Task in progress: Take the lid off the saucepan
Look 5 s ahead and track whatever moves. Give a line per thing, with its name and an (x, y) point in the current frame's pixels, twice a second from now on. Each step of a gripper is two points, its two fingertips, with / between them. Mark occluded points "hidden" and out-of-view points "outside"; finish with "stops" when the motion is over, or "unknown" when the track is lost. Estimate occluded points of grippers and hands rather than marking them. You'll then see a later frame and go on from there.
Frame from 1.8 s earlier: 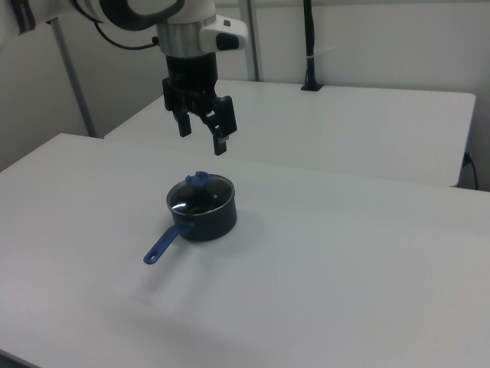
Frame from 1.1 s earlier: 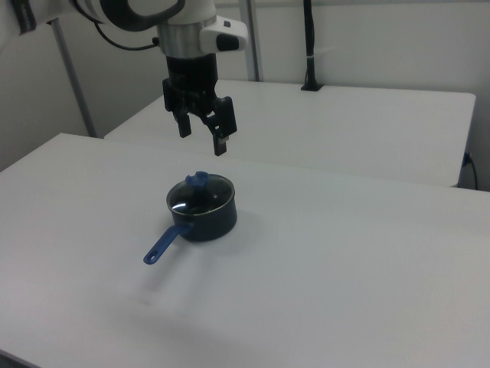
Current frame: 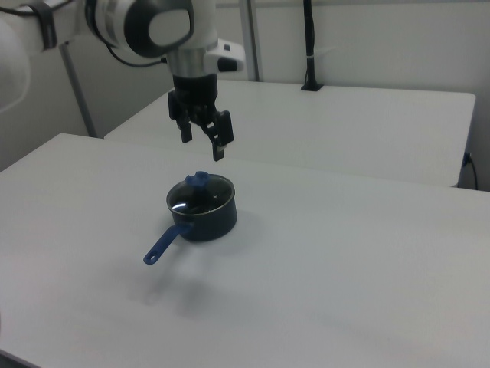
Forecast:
glass lid with blue knob: (201, 193) (201, 193) (200, 193) (200, 193) (200, 193) (200, 193) (199, 193) (196, 190) (192, 187) (188, 184) (166, 194)
gripper: (219, 159)/(190, 143) (222, 185)/(198, 171) (212, 183)/(192, 168) (202, 196)/(183, 182) (204, 194)/(184, 180) (204, 194)/(187, 181) (205, 191)/(191, 180) (208, 185)/(196, 176) (210, 173)/(197, 164) (195, 180)/(182, 171) (167, 193)/(153, 185)

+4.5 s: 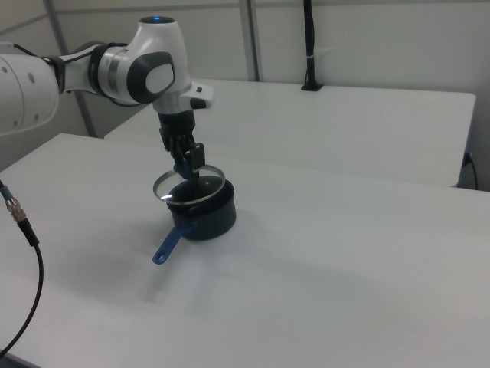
glass lid with blue knob: (189, 184) (167, 194) (145, 204) (125, 213) (121, 220) (118, 227) (113, 236) (112, 245) (113, 252) (114, 257) (114, 257)
gripper: (196, 179)/(182, 170) (167, 193)/(153, 185) (158, 195)/(142, 188) (133, 209)/(116, 202) (129, 217)/(112, 210) (128, 220)/(111, 214) (119, 233)/(102, 228) (118, 241)/(100, 235) (119, 249)/(102, 244) (123, 251)/(102, 244) (124, 230)/(99, 221)

